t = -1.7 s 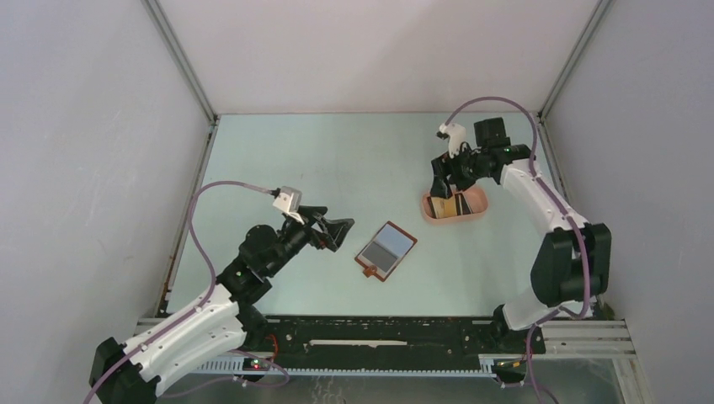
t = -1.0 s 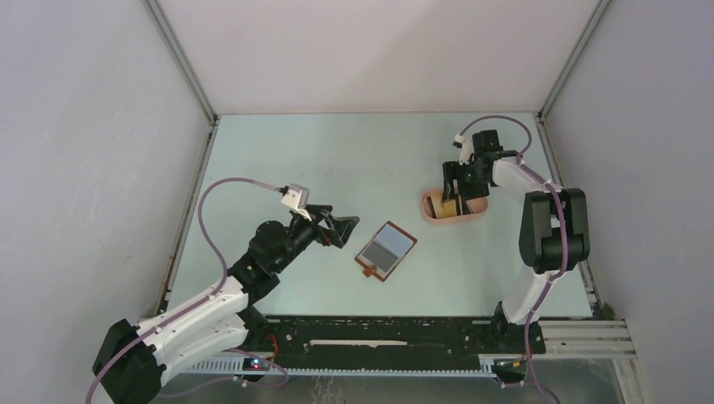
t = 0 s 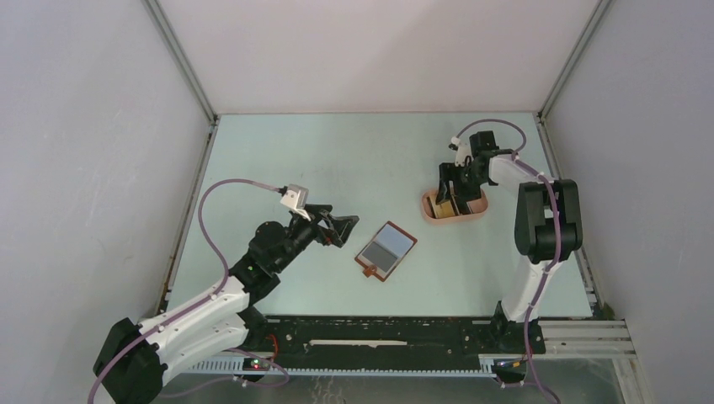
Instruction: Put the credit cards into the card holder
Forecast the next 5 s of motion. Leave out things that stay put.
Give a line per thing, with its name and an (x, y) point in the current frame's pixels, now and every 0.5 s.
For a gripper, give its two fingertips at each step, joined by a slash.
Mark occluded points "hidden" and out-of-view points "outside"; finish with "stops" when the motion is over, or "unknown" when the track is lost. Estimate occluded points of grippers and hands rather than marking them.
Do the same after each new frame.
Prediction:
robot's right gripper: (437, 203)/(455, 202) (436, 204)/(451, 203) (435, 205)/(450, 202) (437, 206)/(450, 203) (442, 204)/(451, 203) (452, 200)/(459, 203) (457, 201)/(463, 205) (461, 201)/(465, 205) (465, 200)/(468, 204) (469, 200)/(471, 203) (476, 207)/(476, 207)

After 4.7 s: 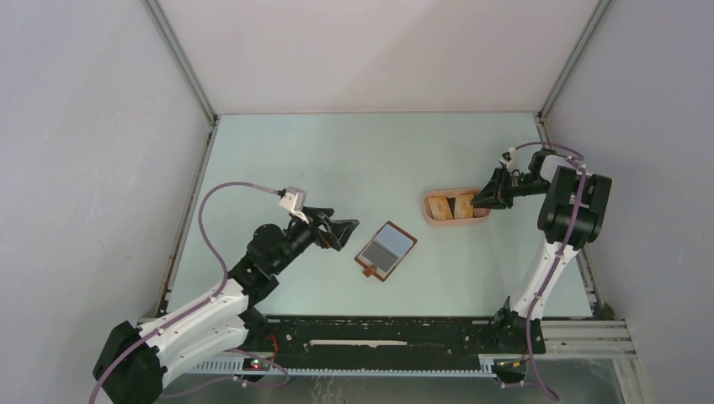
pink oval tray: (456, 206) (456, 206) (456, 206) (456, 206) (456, 206) (455, 208) (450, 208) (444, 210) (437, 212) (434, 212) (430, 213)
robot's right gripper: (472, 203)/(474, 204) (474, 206)/(475, 207) (452, 199)/(465, 198) (457, 205)/(475, 202) (454, 206)/(469, 205) (452, 204)/(463, 205) (451, 203)/(458, 205) (450, 206)/(452, 206) (446, 207)/(446, 207) (439, 206)/(441, 207) (436, 208)/(436, 208)

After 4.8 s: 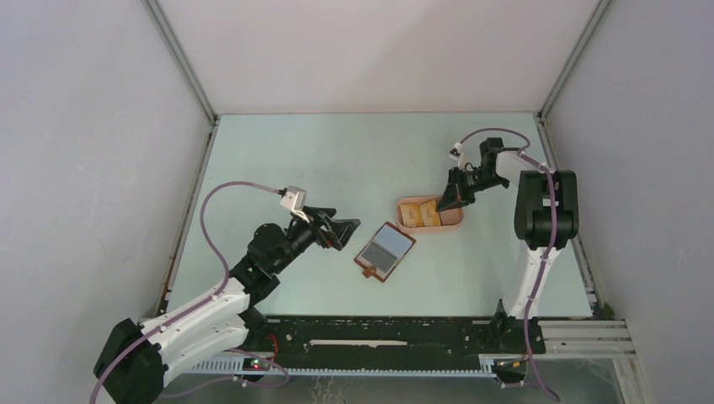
brown open card holder: (385, 251) (385, 251) (385, 251) (385, 251) (385, 251) (384, 252) (381, 255) (374, 262) (373, 264) stops
pink oval tray: (430, 213) (430, 213) (430, 213) (430, 213) (430, 213) (428, 214) (423, 216) (414, 219) (411, 219) (404, 221) (402, 222)
robot's left gripper: (336, 210)/(358, 219) (336, 210)/(358, 220) (337, 211)/(358, 220) (337, 211)/(359, 220) (337, 211)/(359, 220) (338, 211)/(359, 220) (338, 211)/(359, 220) (340, 213)/(362, 222) (345, 218)/(366, 225) (370, 218)/(381, 220) (369, 218)/(380, 218)
robot's right gripper: (437, 209)/(437, 209) (430, 207)/(431, 208) (432, 210)/(438, 211) (432, 210)/(441, 209) (419, 209)/(426, 209) (414, 214)/(420, 215) (409, 213)/(413, 214) (403, 218)/(406, 219) (396, 216)/(398, 217) (390, 219)/(393, 220) (383, 221)/(385, 223)

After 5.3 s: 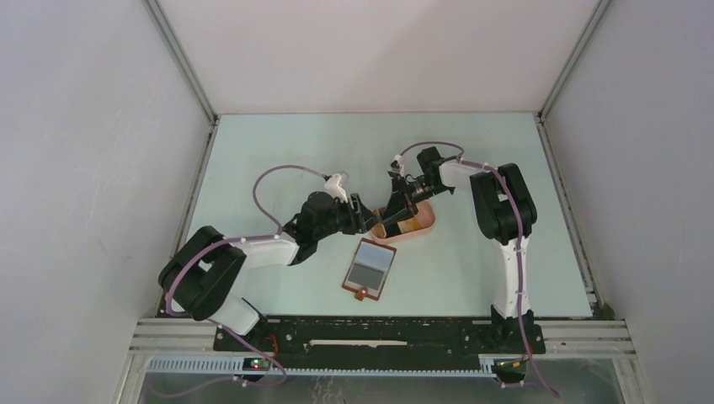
white credit card: hidden hidden hidden hidden (384, 231) (385, 229) (390, 224) (394, 221) (396, 220) stops
robot's left gripper: (369, 218)/(380, 218) (370, 223)/(379, 222) (371, 222)/(379, 221) (371, 221)/(379, 221) (373, 221)/(381, 221) (376, 220)/(383, 219) (382, 216)/(389, 215) (388, 212)/(395, 211) (391, 211)/(398, 209) stops
robot's right gripper: (381, 221)/(383, 223) (377, 223)/(378, 224) (375, 227)/(376, 227) (377, 227)/(377, 227) (380, 225)/(382, 226) (382, 222)/(388, 224) (385, 220)/(392, 221) (390, 216)/(397, 218) stops

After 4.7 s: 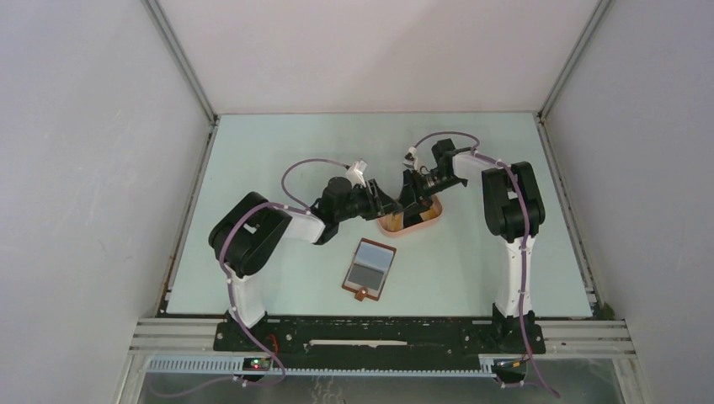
brown open card holder: (369, 269) (369, 269) (369, 269) (369, 269) (369, 269) (369, 269) (369, 269) (369, 269) (369, 269) (373, 262) (377, 248)
white credit card: (399, 218) (398, 219) (400, 218) (404, 216) (407, 212) (411, 205) (413, 202) (399, 227) (386, 251) (389, 249) (404, 233)
robot's left gripper: (395, 208)/(402, 206) (388, 208)/(395, 207) (381, 207)/(388, 207) (376, 210)/(384, 210) (374, 212)/(382, 211) (370, 211)/(378, 211) (354, 217)/(362, 219) (357, 257)/(360, 258) (352, 293)/(352, 293) (355, 287)/(355, 287) (352, 255)/(352, 255)
robot's right gripper: (393, 213)/(399, 216) (391, 212)/(396, 216) (392, 213)/(396, 215) (397, 209)/(400, 211) (403, 208)/(404, 209) (411, 203)/(411, 203) (419, 194)/(419, 194) (396, 232)/(396, 232) (387, 242)/(387, 242) (387, 248)/(387, 248) (407, 227)/(407, 227)

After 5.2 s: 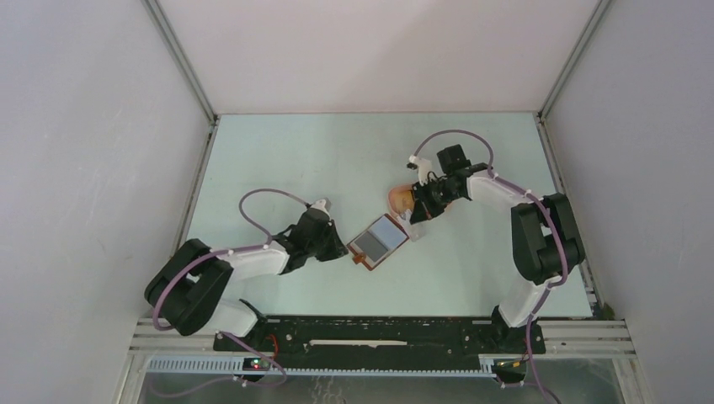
white credit card: (413, 225) (384, 230) stops
robot's left gripper: (346, 250)/(346, 250) (341, 244)/(350, 243) (354, 241)/(360, 240) (356, 247)/(361, 246) (355, 252)/(359, 251) stops
robot's right gripper: (410, 222)/(410, 222) (386, 225)/(386, 225) (388, 226)/(388, 226) (387, 228)/(387, 228) (388, 229)/(388, 229) (388, 225)/(388, 225) (387, 231)/(387, 231) (386, 231)/(386, 231) (385, 229)/(385, 229) stops

